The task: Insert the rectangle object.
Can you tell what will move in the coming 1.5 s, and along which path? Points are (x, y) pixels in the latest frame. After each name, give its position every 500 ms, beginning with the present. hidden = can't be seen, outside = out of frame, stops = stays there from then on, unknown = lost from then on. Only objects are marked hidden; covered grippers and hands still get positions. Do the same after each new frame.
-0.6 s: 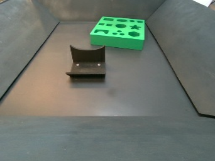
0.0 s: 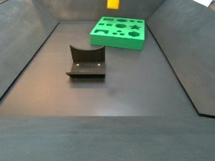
yellow rectangular peg: (113, 1) (112, 5) (109, 7) (109, 9)

